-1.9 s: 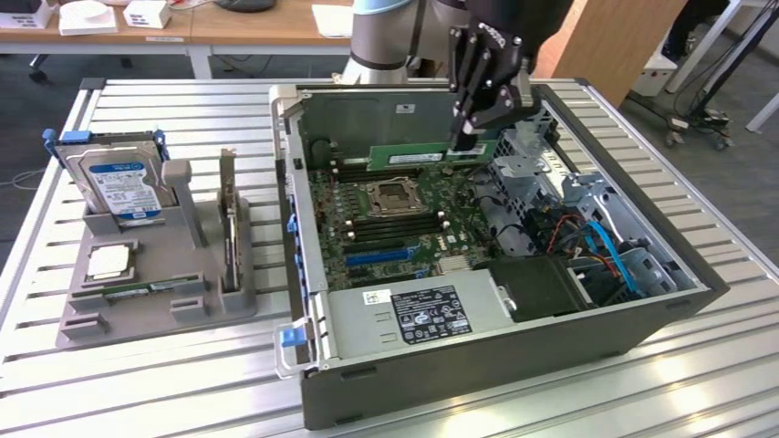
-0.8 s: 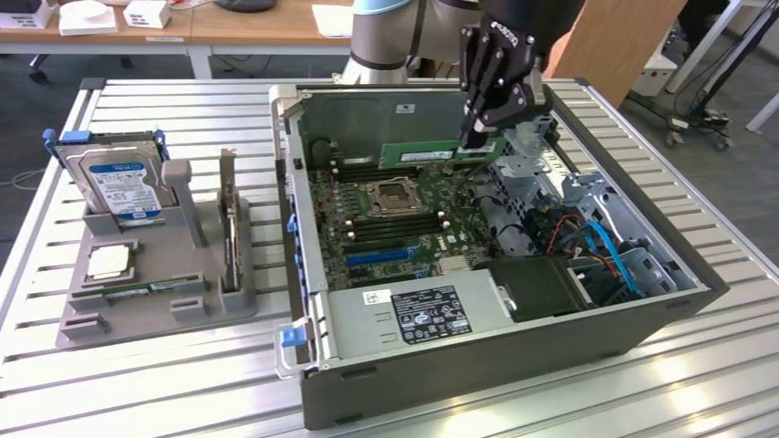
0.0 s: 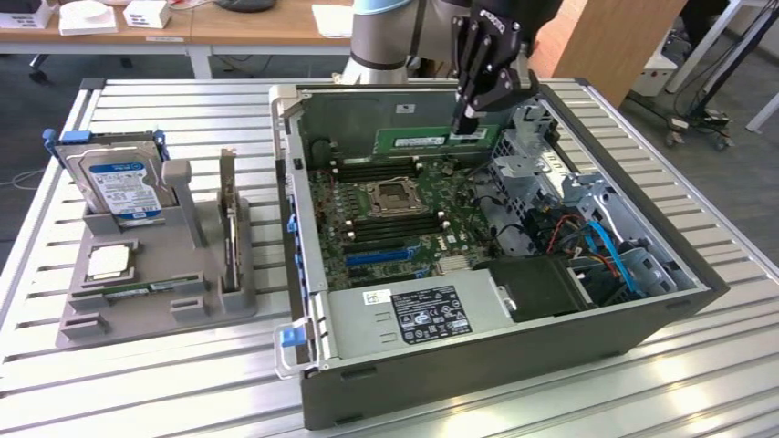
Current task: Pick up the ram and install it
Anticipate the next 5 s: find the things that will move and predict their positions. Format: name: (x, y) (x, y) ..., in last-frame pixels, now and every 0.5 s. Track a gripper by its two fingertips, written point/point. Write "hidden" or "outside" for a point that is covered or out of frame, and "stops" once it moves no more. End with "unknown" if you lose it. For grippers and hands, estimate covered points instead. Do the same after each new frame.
green RAM stick: (436, 140) (433, 133) (429, 127) (426, 121) (423, 117) (421, 116) (421, 116) (421, 117) (420, 121) (419, 125) (418, 130)
black two-finger gripper: (465, 135)/(461, 130) (461, 129)/(457, 124) (457, 122)/(453, 118) (453, 116)/(449, 112) (451, 112)/(447, 108) (450, 111)/(447, 107) (450, 111)/(447, 107) (450, 113)/(446, 109) (448, 116)/(445, 112) (447, 120)/(443, 117) (446, 125)/(442, 121)

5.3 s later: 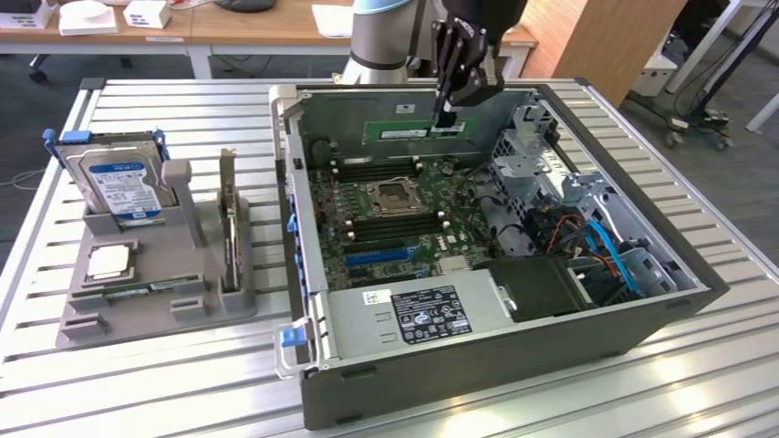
green RAM stick: (417, 133) (417, 137) (416, 142) (415, 146) (414, 150) (414, 154) (413, 157) (412, 161) (412, 164) stops
black two-finger gripper: (446, 128)/(442, 124) (444, 132)/(441, 129) (443, 137)/(439, 133) (442, 141)/(438, 137) (441, 145)/(437, 141) (440, 150)/(436, 145) (438, 154)/(435, 149) (437, 157)/(434, 152) (436, 160)/(433, 155) (435, 163)/(432, 158) (434, 166)/(431, 161)

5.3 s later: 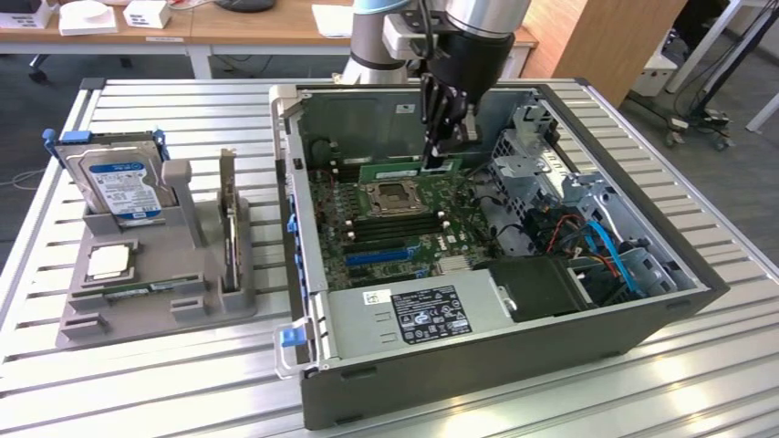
green RAM stick: (410, 172) (409, 174) (409, 174) (409, 174) (409, 174) (409, 176) (410, 179) (410, 181) (410, 184) (409, 189) (408, 191)
black two-finger gripper: (433, 168)/(431, 163) (432, 170)/(430, 165) (432, 170)/(430, 165) (432, 170)/(430, 165) (432, 170)/(430, 165) (432, 173)/(430, 168) (433, 175)/(430, 170) (433, 178)/(431, 173) (433, 180)/(431, 175) (431, 186)/(428, 181) (430, 189)/(428, 184)

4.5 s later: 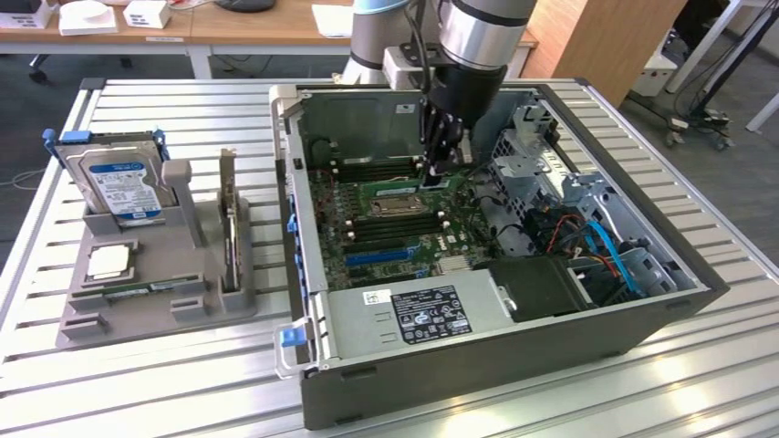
green RAM stick: (409, 189) (408, 191) (407, 195) (407, 198) (406, 200) (406, 201) (406, 202) (405, 204) stops
black two-finger gripper: (431, 186)/(428, 181) (430, 189)/(428, 184) (429, 192)/(427, 187) (428, 195)/(426, 190) (428, 196)/(425, 191) (427, 198)/(425, 193) (427, 199)/(424, 195) (426, 201)/(423, 196) stops

